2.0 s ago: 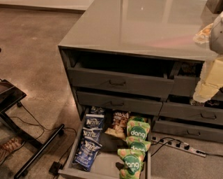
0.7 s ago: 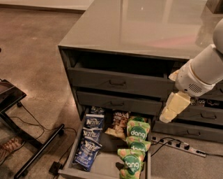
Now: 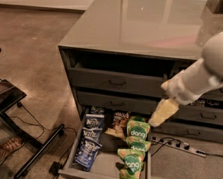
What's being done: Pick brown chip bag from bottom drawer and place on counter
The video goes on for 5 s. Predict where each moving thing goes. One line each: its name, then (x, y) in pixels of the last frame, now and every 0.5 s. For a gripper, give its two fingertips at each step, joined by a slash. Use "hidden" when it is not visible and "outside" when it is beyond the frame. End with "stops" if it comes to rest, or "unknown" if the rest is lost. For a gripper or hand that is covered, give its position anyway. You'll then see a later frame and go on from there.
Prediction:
robot gripper with yellow fingers: (151, 124)/(162, 86) (137, 126)/(154, 95) (131, 126)/(150, 99) (127, 129)/(145, 106) (117, 138)/(134, 124) (115, 134)/(131, 124) (114, 133)/(130, 124) (112, 130)/(127, 124) (110, 128)/(125, 124) (109, 128)/(124, 125) (106, 130)/(120, 127)

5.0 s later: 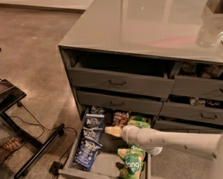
robot gripper with yellow fingers: (106, 130)/(120, 127) (105, 130)/(118, 127) (105, 129)/(120, 126) (104, 127)/(119, 125) (103, 126)/(119, 124) (103, 126)/(118, 124) (102, 125)/(118, 123) (103, 125)/(119, 123) (104, 125)/(120, 123) (106, 124)/(122, 122) (107, 124)/(122, 122)

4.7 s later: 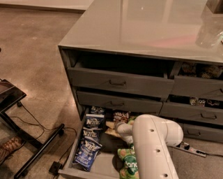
brown chip bag: (118, 125) (118, 125) (118, 125) (118, 125) (118, 124) (118, 124) (118, 124) (119, 124) (118, 126) (118, 128) (118, 131)
robot gripper with yellow fingers: (106, 123)/(122, 122) (107, 124)/(122, 122) (107, 124)/(123, 122) (109, 125)/(122, 123) (111, 126)/(121, 124) (113, 126)/(120, 124) (116, 126)/(120, 124) (116, 126)/(120, 124) (115, 129)/(119, 127) (115, 132)/(119, 130) (116, 135)/(120, 133)

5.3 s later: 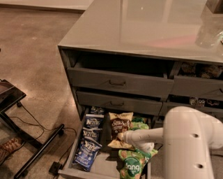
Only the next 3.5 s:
brown chip bag: (121, 131) (120, 128) (122, 125) (122, 125) (124, 124) (124, 122) (123, 121) (122, 120)
green dang snack bag: (142, 155) (141, 156) (140, 156) (139, 156) (139, 157) (136, 157) stops
robot gripper with yellow fingers: (118, 135)/(122, 133) (118, 133)/(123, 131) (121, 131)/(125, 129) (121, 131)/(126, 129) (123, 131)/(128, 129) stops

